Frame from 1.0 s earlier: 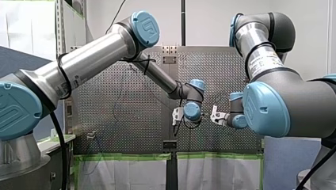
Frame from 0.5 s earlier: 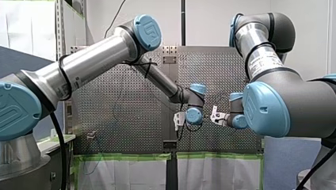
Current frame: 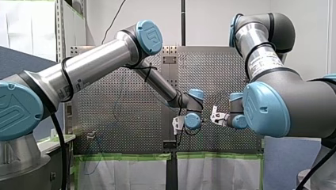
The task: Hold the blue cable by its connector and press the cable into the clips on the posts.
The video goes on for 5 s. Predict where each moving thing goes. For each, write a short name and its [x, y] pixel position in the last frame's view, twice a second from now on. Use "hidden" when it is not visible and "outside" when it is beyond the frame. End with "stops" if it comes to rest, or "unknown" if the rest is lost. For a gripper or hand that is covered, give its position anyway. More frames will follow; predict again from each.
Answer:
robot's left gripper: [198, 122] [194, 123] [194, 123] [194, 124] [193, 123] [190, 112] [187, 100] [185, 90] [181, 79] [176, 88] [162, 105]
robot's right gripper: [220, 120] [220, 120] [220, 120] [220, 121] [224, 121] [227, 121] [229, 119] [228, 107] [228, 101] stops

